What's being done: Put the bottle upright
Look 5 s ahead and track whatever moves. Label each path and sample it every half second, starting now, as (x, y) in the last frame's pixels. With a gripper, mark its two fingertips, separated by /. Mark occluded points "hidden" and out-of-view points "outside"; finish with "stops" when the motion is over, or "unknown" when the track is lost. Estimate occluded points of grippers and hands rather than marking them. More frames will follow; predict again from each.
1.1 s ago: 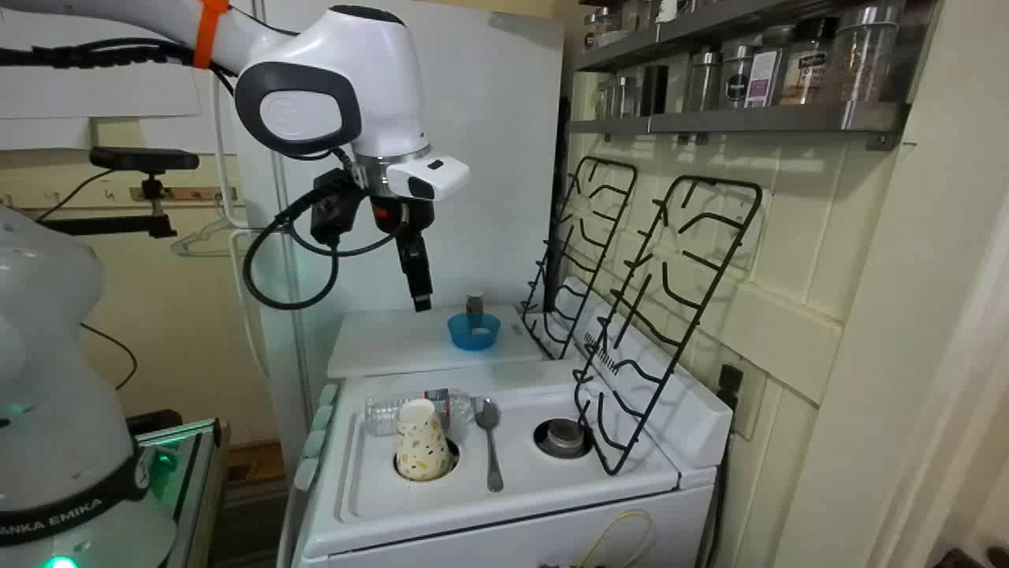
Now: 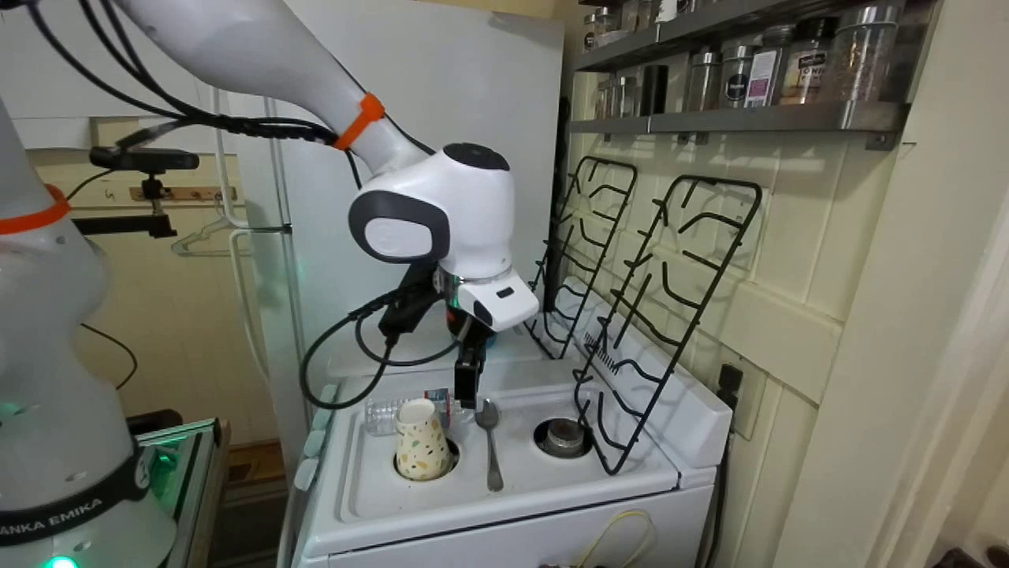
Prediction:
clear plastic water bottle: (416, 412) (416, 412) (416, 412) (415, 412) (413, 413) (412, 413) (413, 401) (415, 362) (418, 323) (416, 314) (413, 312)
gripper: (469, 406)/(477, 364) (483, 418)/(490, 377) (479, 432)/(484, 393) (485, 421)/(486, 385) (473, 418)/(474, 391) (473, 419)/(473, 406) (477, 386)/(474, 374) (465, 314)/(459, 305) (440, 279)/(430, 273) (425, 272)/(412, 268) (432, 269)/(401, 262)

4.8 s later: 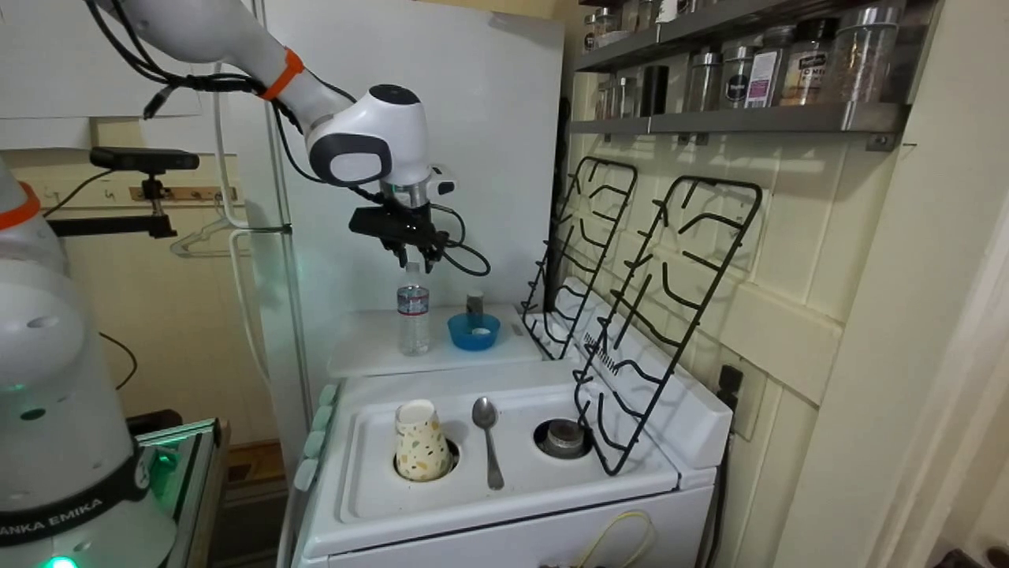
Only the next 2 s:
gripper: (428, 271)/(405, 266) (440, 255)/(401, 242) (483, 261)/(449, 242) (512, 313)/(484, 290) (502, 348)/(474, 321)

